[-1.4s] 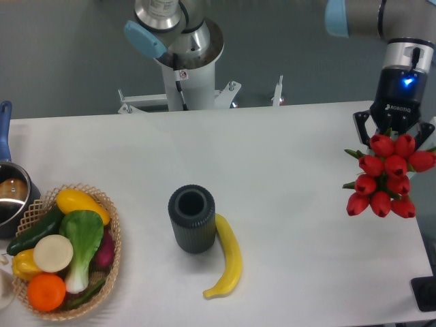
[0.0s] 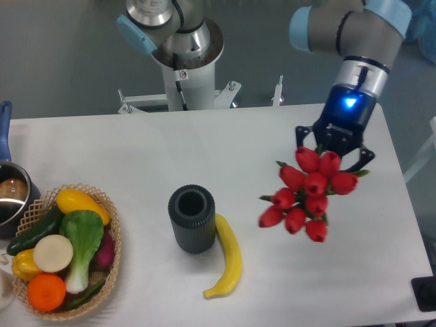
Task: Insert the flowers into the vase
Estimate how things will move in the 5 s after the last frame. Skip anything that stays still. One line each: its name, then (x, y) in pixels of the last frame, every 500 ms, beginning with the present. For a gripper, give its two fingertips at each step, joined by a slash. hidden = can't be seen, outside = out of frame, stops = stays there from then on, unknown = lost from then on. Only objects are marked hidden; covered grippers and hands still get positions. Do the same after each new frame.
red tulip bouquet: (310, 191) (254, 151) (194, 129) (161, 120) (163, 131) (168, 143) (173, 154) (182, 167) (188, 176) (190, 182) (191, 190)
gripper: (324, 195)/(306, 188) (271, 176)/(254, 165) (207, 164)/(192, 150) (174, 151)/(162, 136) (177, 160)/(164, 146) (183, 171)/(171, 158) (184, 177)/(172, 164) (190, 188)/(178, 176) (198, 195)/(187, 183) (199, 199)/(187, 186) (206, 206)/(186, 185)

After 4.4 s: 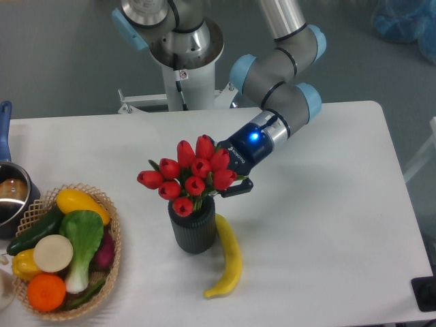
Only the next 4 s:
red tulip bouquet: (190, 181) (191, 189) (184, 192) (178, 192) stops
gripper: (199, 199)/(187, 186) (205, 205)/(186, 185) (214, 209)/(186, 178) (224, 207)/(194, 177) (294, 188)/(257, 168) (368, 156)/(327, 147) (414, 108)/(372, 104) (421, 35)/(378, 33) outside

